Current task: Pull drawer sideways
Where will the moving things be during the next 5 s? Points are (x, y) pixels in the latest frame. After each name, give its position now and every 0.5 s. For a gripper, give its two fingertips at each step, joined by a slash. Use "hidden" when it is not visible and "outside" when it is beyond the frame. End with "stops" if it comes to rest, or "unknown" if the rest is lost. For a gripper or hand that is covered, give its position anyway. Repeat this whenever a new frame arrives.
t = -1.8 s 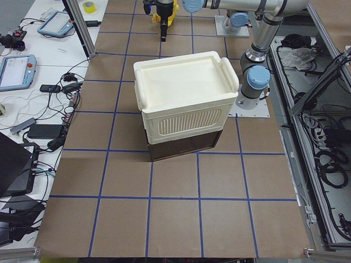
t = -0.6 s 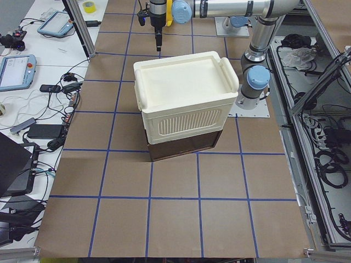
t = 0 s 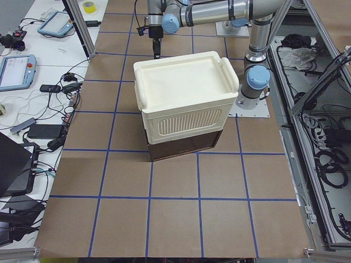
black robot gripper: (157, 61)/(157, 57) (158, 71)/(158, 67) (159, 79)/(159, 75) (158, 85)/(158, 81) (158, 89)/(158, 85) (159, 92)/(159, 89) stops

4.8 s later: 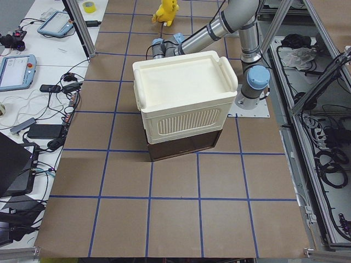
black robot gripper: (160, 93)/(160, 91) (159, 91)/(159, 90) (159, 90)/(159, 88) (158, 88)/(158, 86) (157, 85)/(157, 83) (157, 82)/(157, 81) (156, 81)/(156, 79) (155, 79)/(156, 77) (155, 78)/(156, 75) (155, 77)/(156, 73) (153, 66)/(155, 62)

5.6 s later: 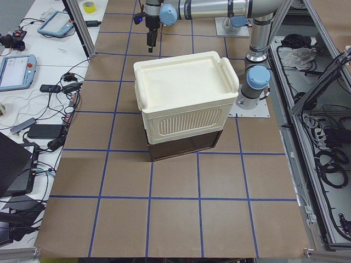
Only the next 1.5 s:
black robot gripper: (150, 53)/(153, 49) (155, 49)/(157, 46) (160, 45)/(162, 42) (165, 41)/(166, 38)

